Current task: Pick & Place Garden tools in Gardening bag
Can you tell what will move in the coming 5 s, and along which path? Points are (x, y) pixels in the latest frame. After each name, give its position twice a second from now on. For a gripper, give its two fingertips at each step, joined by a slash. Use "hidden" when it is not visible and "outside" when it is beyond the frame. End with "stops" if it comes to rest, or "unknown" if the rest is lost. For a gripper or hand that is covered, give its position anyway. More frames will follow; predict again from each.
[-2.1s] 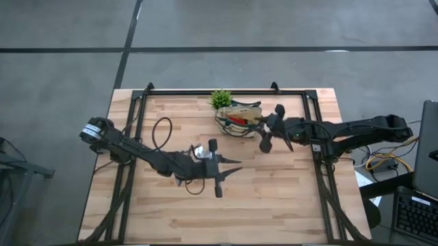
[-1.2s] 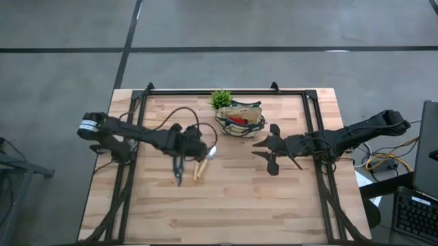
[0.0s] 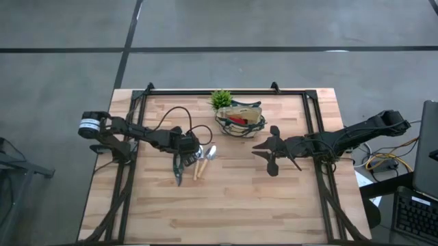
dark green pruning shears: (179, 167) (179, 167) (179, 167) (189, 165) (200, 163) (206, 164) (209, 165) (209, 165) (209, 160) (208, 148) (207, 137)
narrow wooden-handled trowel: (207, 161) (207, 161) (207, 161) (207, 161) (207, 161) (207, 161) (207, 161) (207, 161) (209, 160) (213, 158) (218, 155)
wide wooden-handled trowel: (198, 163) (198, 163) (198, 163) (198, 163) (199, 163) (200, 163) (201, 163) (201, 163) (203, 162) (209, 160) (215, 159)
robot's left gripper: (190, 144)/(192, 150) (190, 147)/(192, 150) (194, 149)/(194, 149) (202, 149)/(202, 149) (213, 154)/(213, 154) (217, 158)/(217, 158) (218, 160)/(218, 160) (219, 160)/(219, 160) (219, 158)/(219, 158) (216, 146)/(216, 146) (208, 126)/(208, 126)
robot's right gripper: (252, 152)/(252, 149) (252, 152)/(252, 149) (252, 152)/(252, 149) (252, 152)/(252, 149) (245, 164)/(245, 160) (228, 167)/(228, 159) (221, 162)/(221, 153) (220, 161)/(220, 152) (220, 159)/(220, 155) (226, 166)/(225, 162) (228, 173)/(228, 168)

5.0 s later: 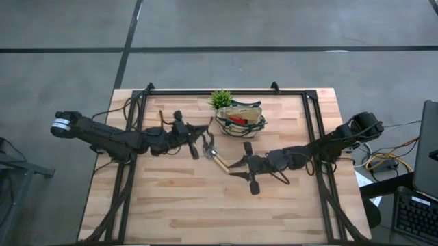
dark green pruning shears: (207, 137) (207, 116) (209, 99) (223, 99) (223, 102) (216, 104) (212, 106) (215, 104) (219, 105) (221, 109) (223, 113)
robot's left gripper: (208, 126)/(208, 126) (200, 98)/(200, 98) (210, 90)/(210, 90) (226, 89)/(226, 89) (227, 91)/(227, 91) (218, 96)/(218, 96) (211, 97)/(211, 97) (216, 94)/(216, 94) (224, 96)/(224, 96) (224, 104)/(224, 104) (227, 109)/(227, 109)
robot's right gripper: (228, 173)/(228, 168) (229, 176)/(229, 172) (230, 179)/(229, 174) stops

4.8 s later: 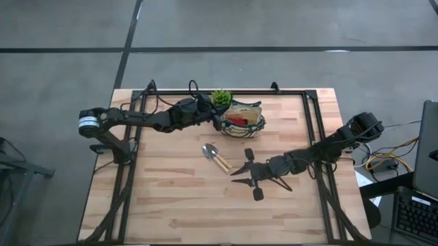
robot's left gripper: (229, 106)/(229, 106) (230, 118)/(230, 118) (227, 111)/(227, 112) (227, 113)/(228, 117) (229, 140)/(229, 146) (223, 151)/(224, 157) stops
robot's right gripper: (231, 180)/(231, 176) (231, 180)/(231, 176) (231, 181)/(231, 176) (233, 180)/(233, 175) (242, 176)/(242, 172) (242, 178)/(242, 175) (234, 171)/(236, 165) (228, 166)/(230, 159) (227, 167)/(230, 161) (228, 165)/(230, 160) (229, 164)/(229, 163)

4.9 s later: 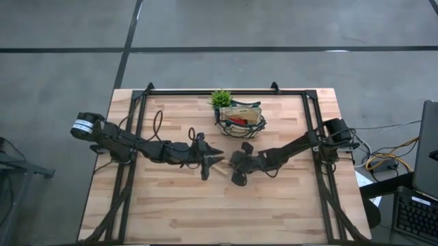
narrow wooden-handled trowel: (218, 157) (216, 161) (216, 161) (216, 161) (217, 160) (218, 160) (226, 166) (238, 171) (247, 172) (244, 169) (243, 167)
robot's left gripper: (224, 153)/(225, 158) (224, 153)/(225, 158) (224, 152)/(225, 158) (224, 152)/(225, 158) (224, 152)/(225, 158) (224, 152)/(225, 158) (224, 155)/(225, 161) (223, 171)/(222, 177) (223, 172)/(222, 178) (224, 170)/(223, 176) (225, 166)/(224, 171)
robot's right gripper: (229, 164)/(230, 163) (229, 167)/(229, 167) (227, 169)/(229, 164) (226, 169)/(228, 163) (227, 167)/(228, 164) (227, 167)/(227, 165) (233, 166)/(233, 164) (254, 174)/(253, 171) (263, 174)/(262, 171) (258, 170)/(258, 168) (257, 170)/(256, 167)

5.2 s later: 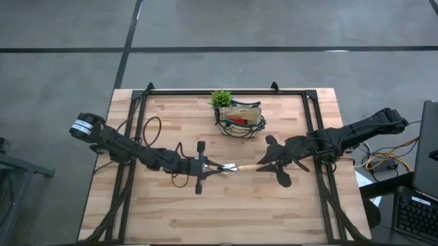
narrow wooden-handled trowel: (242, 167) (245, 165) (244, 161) (241, 151) (238, 141) (235, 131) (233, 128) stops
robot's left gripper: (225, 167)/(225, 170) (228, 165)/(228, 165) (231, 161)/(231, 161) (223, 144)/(223, 144) (220, 130)/(220, 130) (221, 132)/(221, 132) (220, 127)/(220, 127) (222, 127)/(222, 127) (223, 120)/(223, 120) (221, 125)/(221, 125) (227, 123)/(227, 123)
robot's right gripper: (257, 170)/(256, 167) (257, 170)/(256, 166) (261, 169)/(261, 162) (266, 168)/(267, 161) (266, 167)/(267, 160) stops

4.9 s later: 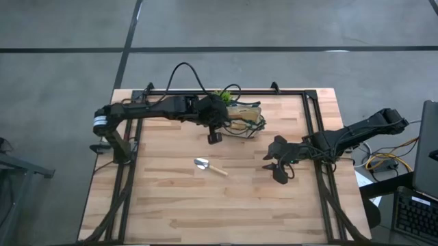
wide wooden-handled trowel: (210, 167) (210, 167) (210, 167) (210, 167) (210, 167) (210, 167) (211, 167) (211, 169) (215, 172) (226, 177) (238, 182)
robot's left gripper: (224, 123)/(224, 123) (230, 122)/(230, 124) (234, 119)/(235, 124) (232, 133)/(232, 141) (237, 159)/(236, 168) (221, 172)/(219, 181) (217, 170)/(215, 179) (217, 170)/(215, 179) (218, 171)/(216, 180) (217, 175)/(214, 184) (219, 174)/(218, 184)
robot's right gripper: (263, 168)/(264, 160) (263, 168)/(263, 160) (263, 168)/(263, 160) (258, 169)/(258, 162) (252, 177)/(251, 169) (232, 176)/(233, 168) (221, 173)/(223, 166) (219, 174)/(221, 168) (224, 175)/(224, 173) (244, 184)/(244, 182) (264, 188)/(263, 186)

